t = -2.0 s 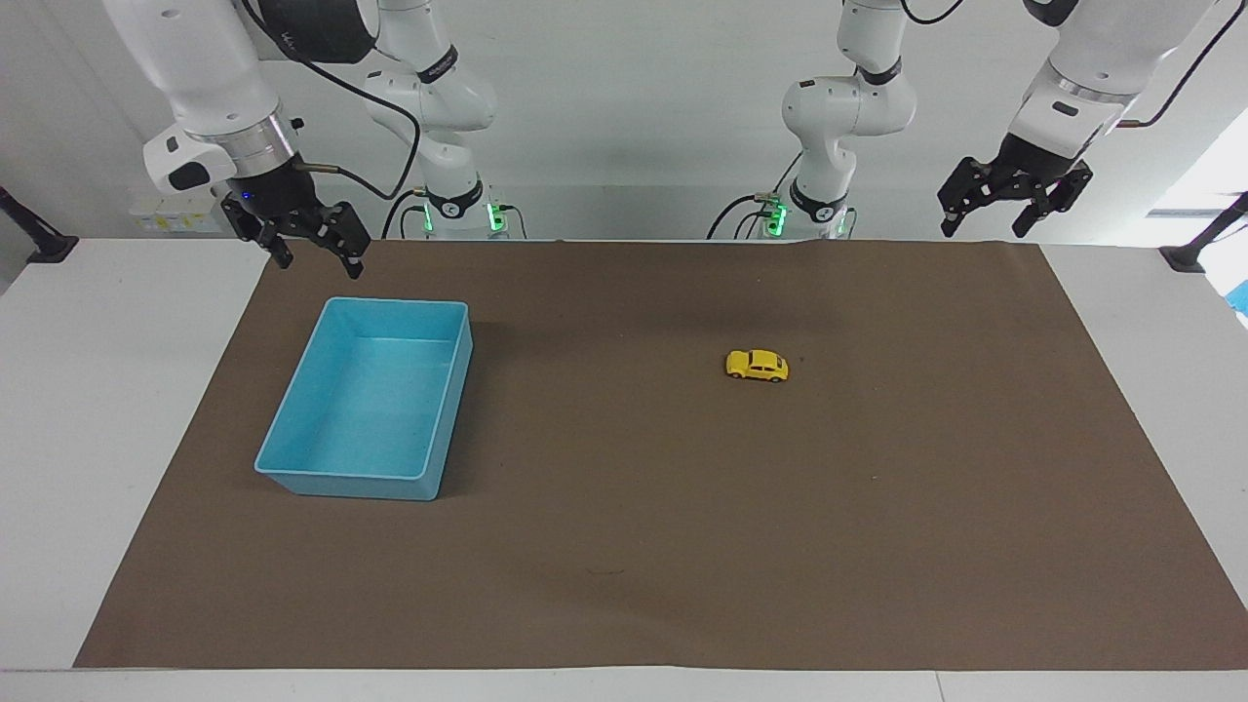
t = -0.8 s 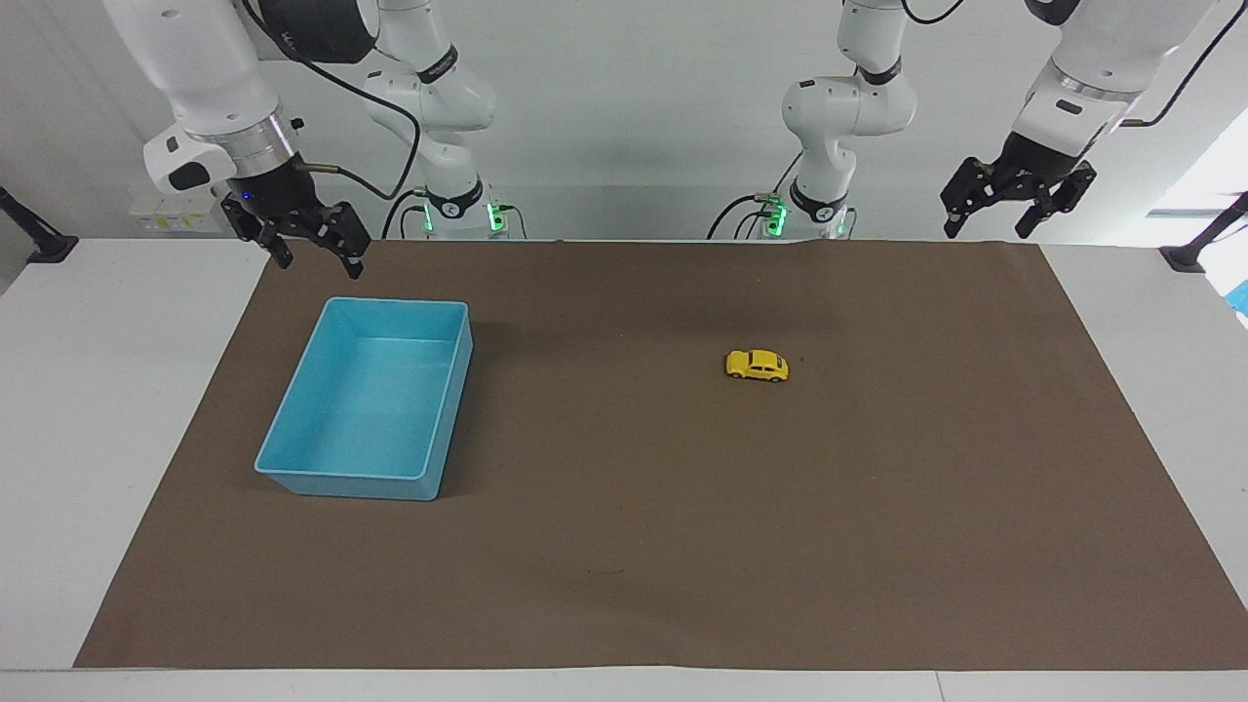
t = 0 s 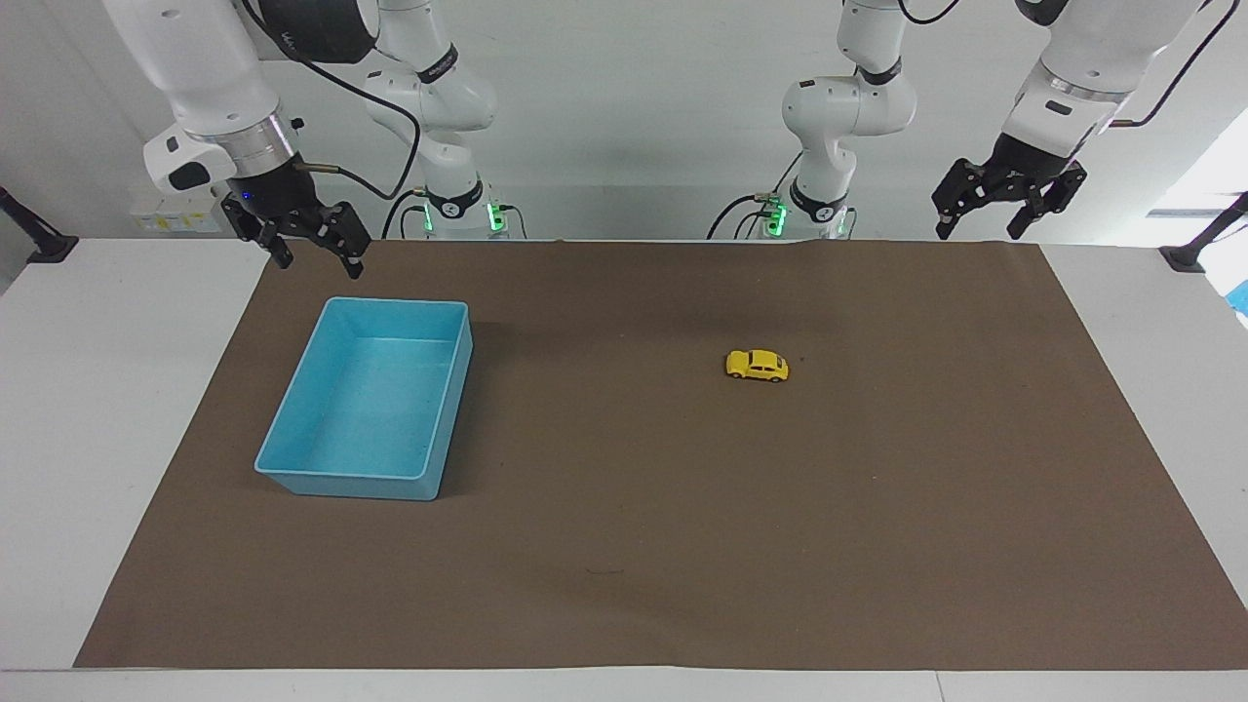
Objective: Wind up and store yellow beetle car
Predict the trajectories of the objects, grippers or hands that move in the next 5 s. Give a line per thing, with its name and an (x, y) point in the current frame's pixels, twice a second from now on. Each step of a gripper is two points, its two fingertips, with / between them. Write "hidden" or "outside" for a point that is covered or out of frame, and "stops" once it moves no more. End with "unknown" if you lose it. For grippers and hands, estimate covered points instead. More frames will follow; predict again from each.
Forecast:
yellow beetle toy car: (757, 365) (757, 365) (757, 365) (757, 365) (757, 365) (757, 365) (757, 365) (757, 365) (757, 365) (772, 371) (794, 372)
robot's left gripper: (948, 234)/(1014, 232) (981, 258)/(1045, 253) (1003, 288)/(1061, 278) (959, 316)/(979, 277) (905, 336)/(893, 288) (829, 348)/(821, 302) (765, 373)/(756, 332) (763, 381)/(754, 340) (759, 381)/(753, 355) (773, 383)/(765, 363) (798, 385)/(788, 366)

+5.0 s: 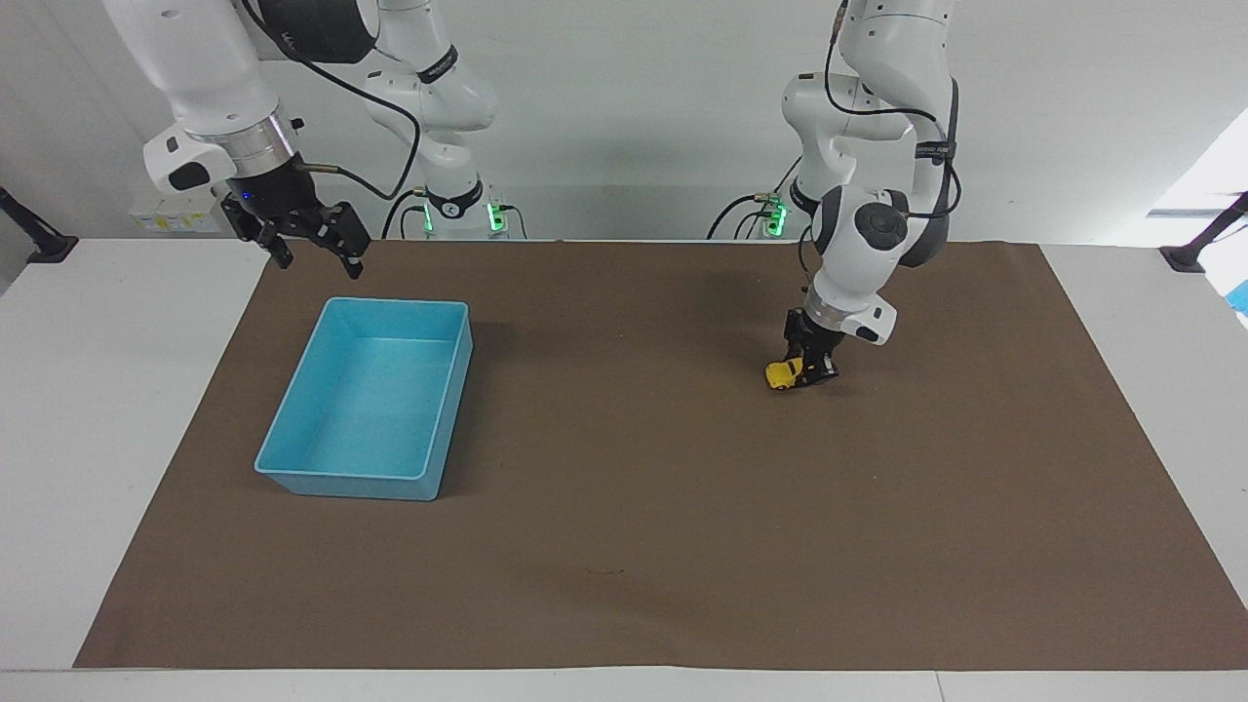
yellow beetle toy car: (796, 372) (825, 374) (824, 375) (792, 379) (667, 382) (629, 384) (505, 390) stops
robot's left gripper: (802, 385)/(792, 366) (833, 387)/(822, 368) (833, 387)/(822, 368) (870, 403)/(844, 362) (873, 404)/(847, 361) (873, 404)/(847, 361) (873, 404)/(847, 361) (882, 405)/(854, 361) (922, 404)/(888, 359) (955, 391)/(932, 346) (981, 372)/(981, 337)
robot's right gripper: (288, 263)/(354, 273) (288, 263)/(354, 273) (288, 263)/(354, 273) (288, 263)/(354, 273) (289, 264)/(355, 273) (299, 267)/(363, 277) (328, 279)/(389, 293) (396, 297)/(444, 324) (447, 307)/(473, 349) (484, 334)/(486, 381) (508, 358)/(503, 403)

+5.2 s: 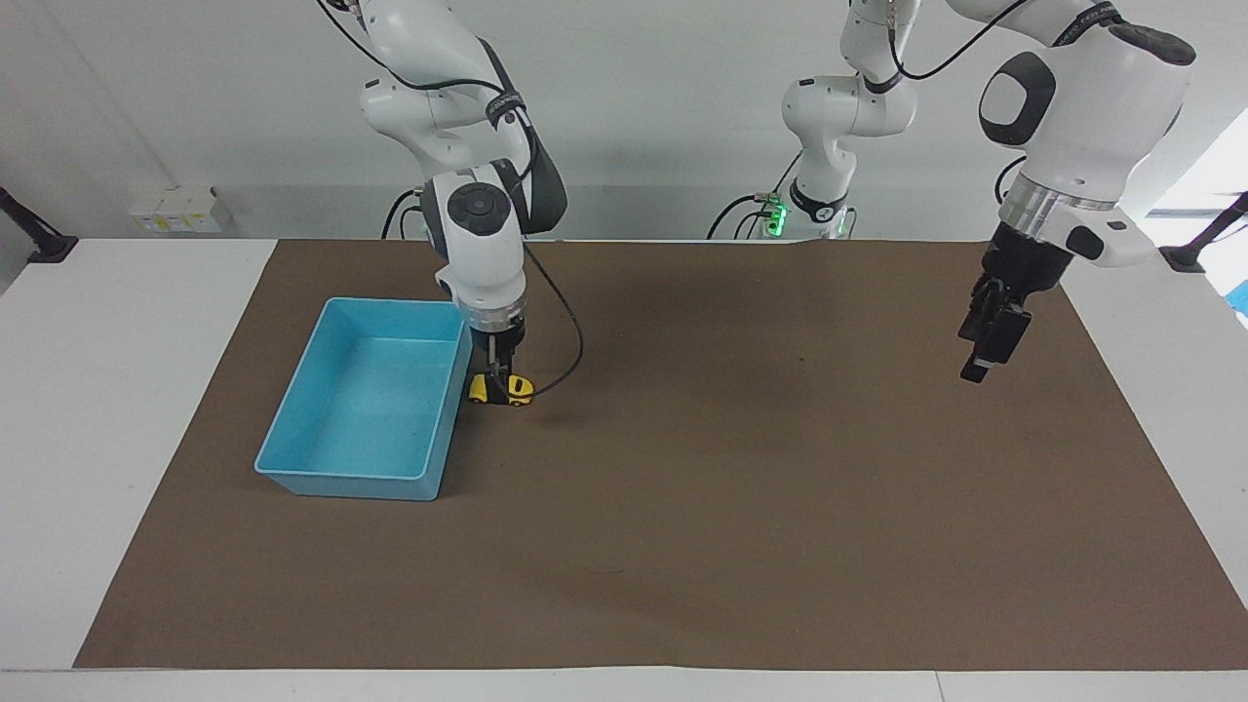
yellow beetle toy car: (501, 390) (501, 390) (504, 388) (516, 379) (515, 371) (489, 347) (476, 346) (381, 352) (373, 366) (387, 382) (395, 388)
robot's left gripper: (1000, 364)/(1007, 334) (1005, 337)/(1050, 322) (966, 298)/(1022, 288) (960, 280)/(1023, 276) (954, 271)/(1018, 272) (951, 268)/(1016, 270) (959, 251)/(1026, 254) stops
robot's right gripper: (511, 361)/(507, 405) (513, 371)/(509, 412) (502, 381)/(501, 404) (525, 372)/(527, 396) (522, 346)/(527, 370) (497, 332)/(512, 355) (441, 329)/(464, 347) (376, 334)/(404, 346) (363, 354)/(394, 356) (376, 373)/(405, 374) (368, 376)/(415, 376)

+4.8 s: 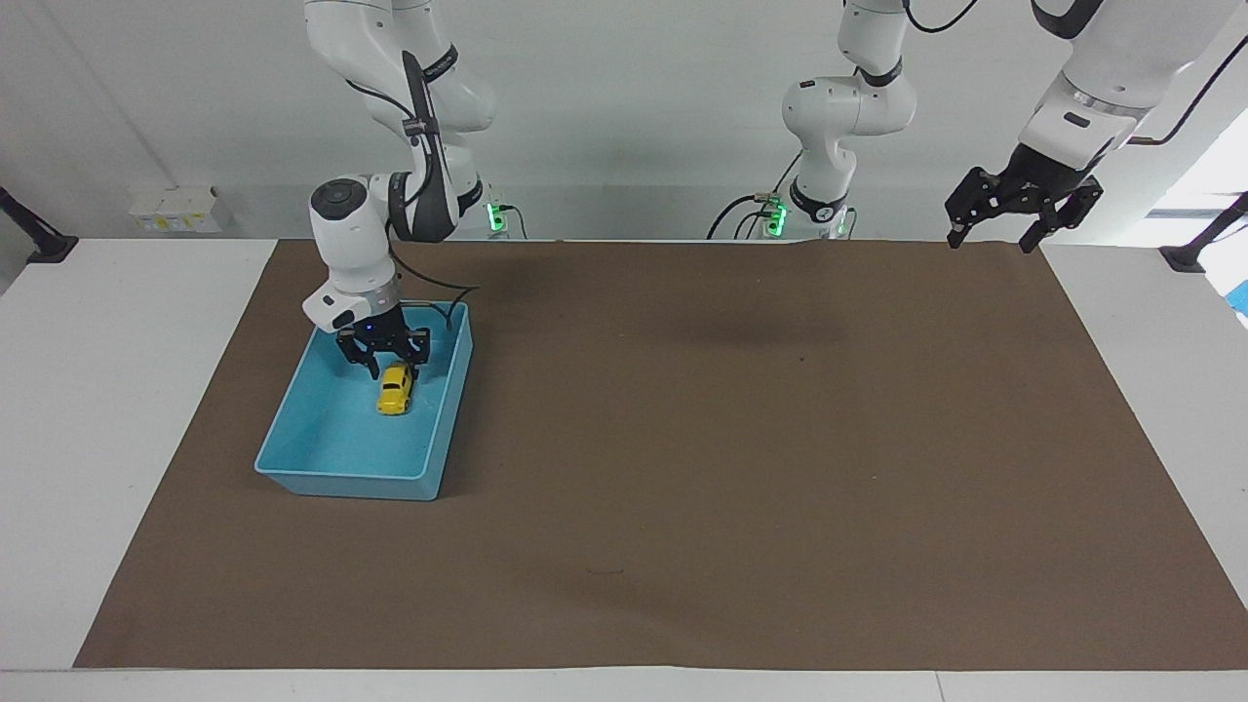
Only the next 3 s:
robot's right gripper: (378, 376)/(412, 376) (344, 360)/(400, 361) (295, 311)/(360, 316) (273, 255)/(343, 264) (278, 229)/(350, 235) stops

